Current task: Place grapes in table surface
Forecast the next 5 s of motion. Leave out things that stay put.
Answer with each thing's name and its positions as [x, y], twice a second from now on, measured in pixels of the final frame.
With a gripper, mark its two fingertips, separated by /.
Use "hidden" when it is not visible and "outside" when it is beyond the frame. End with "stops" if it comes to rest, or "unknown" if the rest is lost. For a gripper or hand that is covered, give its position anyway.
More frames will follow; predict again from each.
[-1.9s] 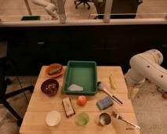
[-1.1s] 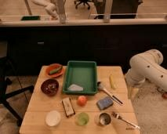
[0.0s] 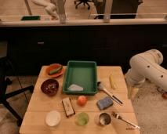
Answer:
robot's right gripper: [129, 98]/[124, 79] [129, 97]/[124, 79] [119, 96]/[115, 77] [109, 95]/[108, 77] [109, 95]/[107, 77] [105, 97]/[105, 79] [89, 98]/[90, 80] [84, 98]/[86, 80] [84, 98]/[86, 80] [79, 98]/[81, 81] [67, 99]/[69, 82]

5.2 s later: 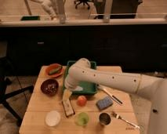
bunch of red grapes: [51, 87] [51, 87] [51, 87] [51, 87] [51, 87] [51, 87] [51, 87] [50, 87] [51, 86] [50, 85] [45, 84]
robot's right gripper: [64, 99]/[66, 82] [59, 97]/[60, 84] [56, 95]/[57, 83] [52, 94]/[53, 83] [50, 91]/[51, 81] [50, 91]/[52, 80] [51, 92]/[54, 81] [52, 92]/[54, 86] [53, 90]/[54, 89] [51, 87]/[51, 86] [47, 84]/[47, 83]

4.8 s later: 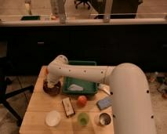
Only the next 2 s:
bunch of red grapes: [48, 84] [40, 84] [34, 92] [35, 101] [35, 103]
robot's right gripper: [49, 85]/[49, 84] [43, 85]/[43, 84] [38, 92]/[38, 91] [37, 102]/[37, 101] [37, 107]/[36, 101]

